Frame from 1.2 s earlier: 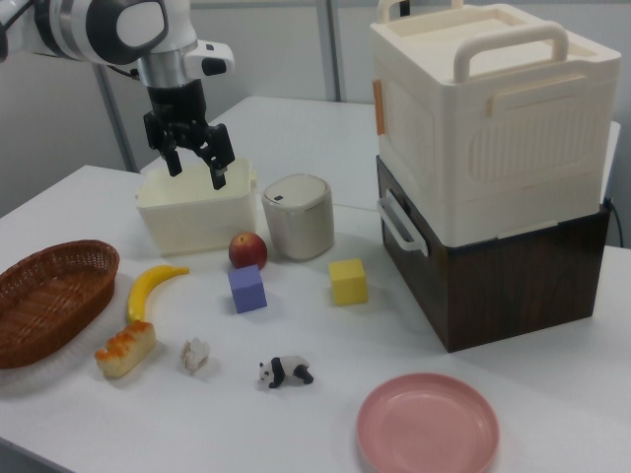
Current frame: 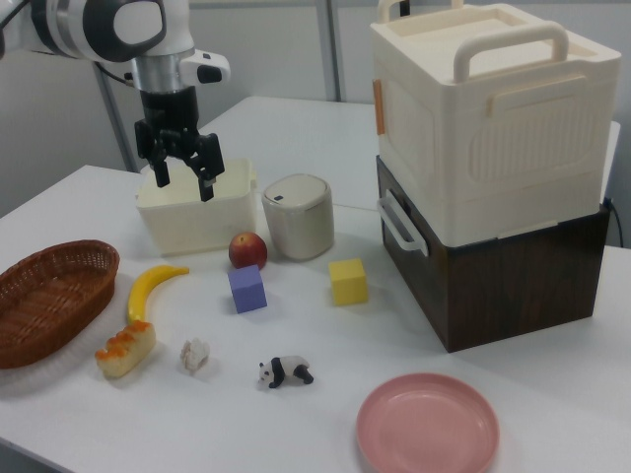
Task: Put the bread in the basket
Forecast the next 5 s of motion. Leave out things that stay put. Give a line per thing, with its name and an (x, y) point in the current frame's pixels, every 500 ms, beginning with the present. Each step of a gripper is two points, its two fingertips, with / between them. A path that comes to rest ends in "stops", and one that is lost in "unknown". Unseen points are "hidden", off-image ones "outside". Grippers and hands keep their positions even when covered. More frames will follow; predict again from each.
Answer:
bread roll: (126, 349) (126, 349) (126, 349) (126, 349) (126, 349) (126, 349) (127, 349) (128, 350) (136, 320) (133, 291) (101, 276)
robot gripper: (163, 185)/(207, 200) (139, 222)/(183, 236) (115, 259)/(159, 273) (102, 288)/(145, 301) (102, 306)/(144, 318) (102, 324)/(143, 335) (107, 332)/(143, 342) (113, 339)/(143, 349) (123, 309)/(146, 319) (121, 279)/(139, 289) (89, 266)/(107, 275)

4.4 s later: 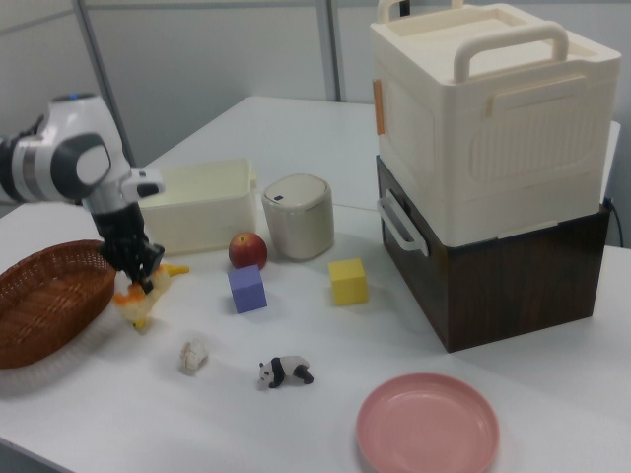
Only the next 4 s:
bread roll: (142, 295) (110, 280) (78, 266) (62, 265) (69, 284) (61, 284) (50, 280) (43, 278) (43, 278)
robot gripper: (130, 283)/(148, 293) (98, 269)/(116, 279) (66, 256)/(84, 264) (44, 252)/(65, 257) (36, 259)/(65, 259) (59, 234)/(93, 235) (89, 202)/(125, 207) (117, 180)/(158, 190) (136, 171)/(181, 189)

